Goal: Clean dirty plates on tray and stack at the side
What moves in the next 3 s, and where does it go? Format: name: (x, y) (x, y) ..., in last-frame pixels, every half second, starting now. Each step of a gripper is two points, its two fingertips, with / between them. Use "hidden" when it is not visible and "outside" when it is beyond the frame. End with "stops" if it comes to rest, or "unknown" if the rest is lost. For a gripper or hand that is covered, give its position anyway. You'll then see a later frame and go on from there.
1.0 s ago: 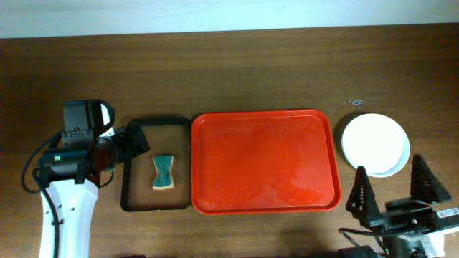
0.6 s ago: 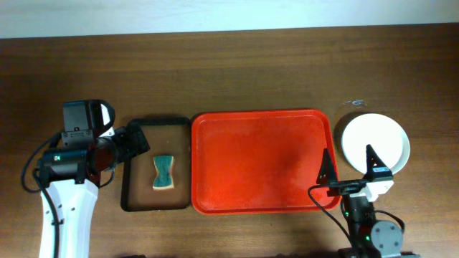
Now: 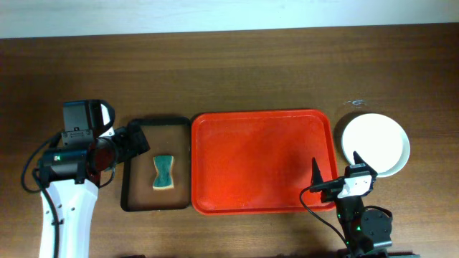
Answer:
robot's left gripper: (107, 152)/(143, 137) (107, 152)/(143, 137) (108, 167)/(144, 151) (97, 152)/(137, 152) (119, 163)/(157, 162) stops

